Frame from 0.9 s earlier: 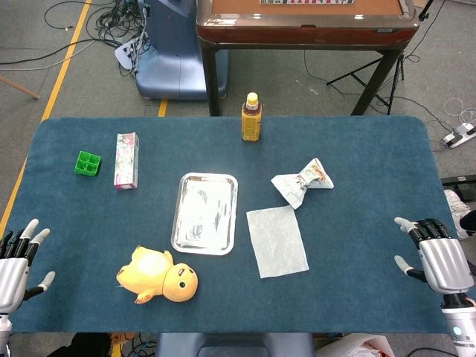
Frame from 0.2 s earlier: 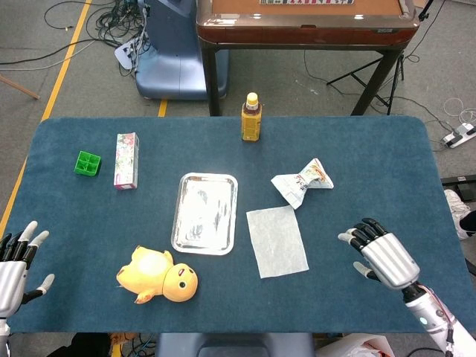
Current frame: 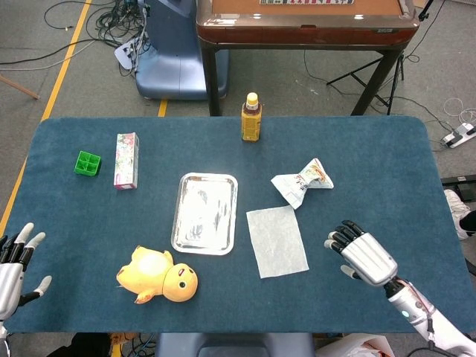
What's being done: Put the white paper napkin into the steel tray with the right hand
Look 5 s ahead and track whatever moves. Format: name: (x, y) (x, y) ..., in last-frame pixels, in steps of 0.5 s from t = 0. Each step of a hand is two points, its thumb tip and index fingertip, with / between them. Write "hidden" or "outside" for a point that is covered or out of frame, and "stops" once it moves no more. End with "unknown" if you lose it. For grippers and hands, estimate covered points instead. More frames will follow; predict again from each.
white paper napkin: (277, 241) (277, 241) (277, 241) (277, 241) (272, 239) (267, 236) (264, 229) (248, 214) (226, 209) (217, 213) (214, 214)
left robot hand: (50, 277)/(43, 234) (51, 279)/(46, 236) (50, 280)/(44, 237) (47, 281)/(41, 238) (45, 282)/(38, 239) (45, 282)/(38, 239) (45, 281)/(39, 238) (46, 281)/(40, 237) (45, 282)/(40, 239) (43, 284)/(37, 241) (41, 285)/(35, 242)
right robot hand: (342, 268)/(326, 244) (329, 266)/(311, 245) (318, 261)/(302, 243) (308, 258)/(292, 242) (299, 256)/(285, 244) (292, 251)/(280, 242) (283, 241)/(274, 232) (259, 211)/(251, 202) (238, 209)/(230, 202) (231, 224)/(223, 218) (229, 227)/(220, 222)

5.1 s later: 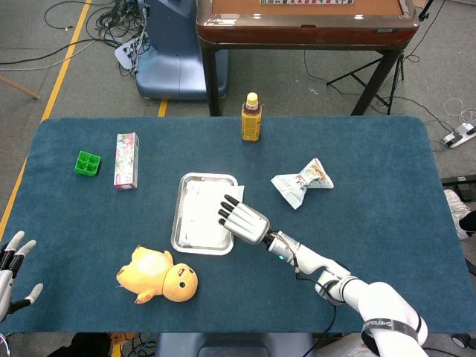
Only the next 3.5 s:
left robot hand: (41, 285)/(34, 242) (39, 286)/(33, 243) (39, 286)/(32, 243) (38, 287)/(30, 244) (39, 287)/(32, 244) (39, 286)/(32, 242) (41, 281)/(34, 238) (47, 274)/(41, 231)
right robot hand: (228, 227)/(219, 222) (221, 227)/(211, 221) (221, 225)/(211, 219) (221, 225)/(211, 218) (222, 225)/(211, 217) (226, 223)/(215, 213) (249, 216)/(239, 203) (303, 215)/(296, 195)

